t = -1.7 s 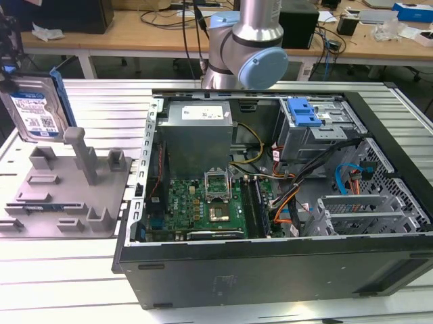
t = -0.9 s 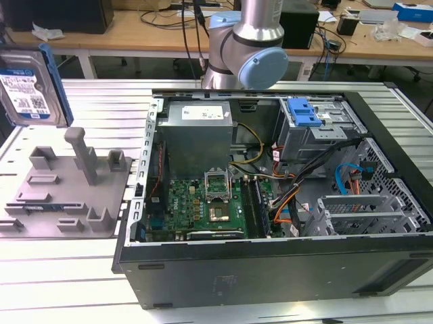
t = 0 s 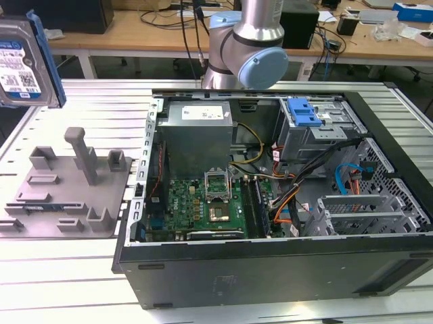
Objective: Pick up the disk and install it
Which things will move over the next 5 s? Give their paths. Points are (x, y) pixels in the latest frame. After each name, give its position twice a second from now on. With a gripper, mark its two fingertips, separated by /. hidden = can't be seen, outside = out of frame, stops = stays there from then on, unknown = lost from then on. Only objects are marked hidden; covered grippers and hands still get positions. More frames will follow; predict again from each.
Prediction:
hard disk in blue caddy: (16, 62) (13, 56) (10, 49) (7, 43) (20, 51) (35, 58) (51, 64) (68, 70) (85, 77) (100, 83) (119, 89)
gripper: outside outside outside outside outside (11, 32)/(0, 39) (26, 37)/(16, 45) (46, 43)/(37, 51) (63, 48)/(55, 57) (79, 53)/(72, 63) (99, 60)/(93, 70)

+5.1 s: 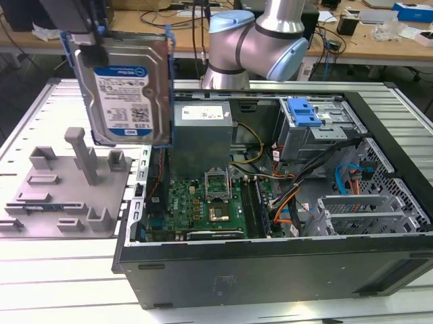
hard disk in blue caddy: (122, 90) (152, 98) (178, 104) (210, 112) (233, 117) (256, 122) (275, 126) (291, 128) (295, 128) stops
gripper: (106, 62)/(100, 72) (132, 69)/(128, 80) (156, 74)/(153, 86) (187, 80)/(187, 93) (210, 84)/(211, 97) (232, 88)/(235, 102) (259, 93)/(264, 107) (268, 94)/(274, 108) stops

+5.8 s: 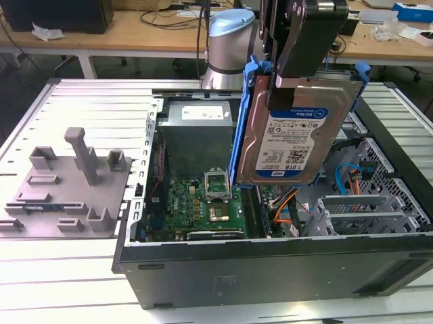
hard disk in blue caddy: (296, 128) (295, 127) (296, 126) (299, 125) (301, 125) (302, 126) (308, 127) (320, 129) (332, 131) (344, 132) (357, 134)
gripper: (269, 94)/(275, 108) (269, 92)/(275, 107) (270, 91)/(276, 105) (273, 91)/(279, 106) (273, 92)/(279, 107) (274, 92)/(280, 107) (282, 93)/(288, 108) (295, 95)/(303, 110) (307, 97)/(315, 113) (326, 100)/(335, 116) (339, 101)/(349, 117)

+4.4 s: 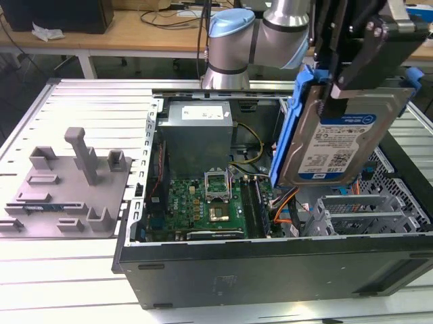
hard disk in blue caddy: (342, 132) (354, 133) (367, 134) (378, 135) (388, 136) (398, 137) (408, 138) (410, 138) (410, 139) (409, 142) (406, 145)
gripper: (321, 99)/(330, 115) (337, 101)/(347, 116) (347, 101)/(359, 117) (356, 102)/(368, 118) (366, 102)/(378, 118) (380, 103)/(393, 118) (391, 104)/(405, 119) (392, 104)/(406, 120) (391, 106)/(405, 121) (389, 109)/(403, 125) (387, 113)/(401, 129)

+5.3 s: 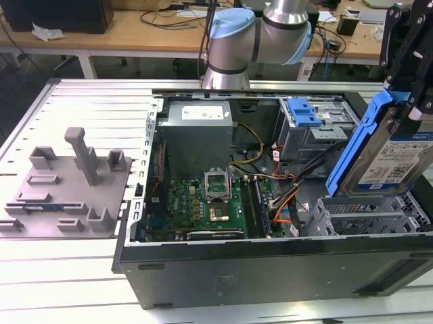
hard disk in blue caddy: (405, 147) (404, 150) (403, 152) (402, 155) (401, 157) (399, 159) (398, 161) (397, 163) (395, 165) (394, 167) (392, 170)
gripper: (386, 115)/(400, 131) (386, 118)/(399, 134) (385, 121)/(398, 137) (385, 123)/(397, 139) (384, 125)/(397, 141) (384, 127)/(397, 143) (383, 130)/(396, 146) (382, 132)/(395, 148) (382, 134)/(394, 150) (380, 137)/(392, 153) (378, 140)/(390, 156)

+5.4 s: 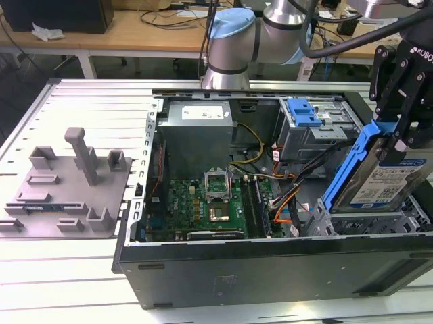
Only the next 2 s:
hard disk in blue caddy: (391, 172) (389, 175) (388, 177) (386, 179) (384, 182)
gripper: (377, 142)/(389, 158) (375, 145)/(387, 161) (373, 148)/(384, 164) (372, 151)/(382, 167) (370, 153)/(381, 169)

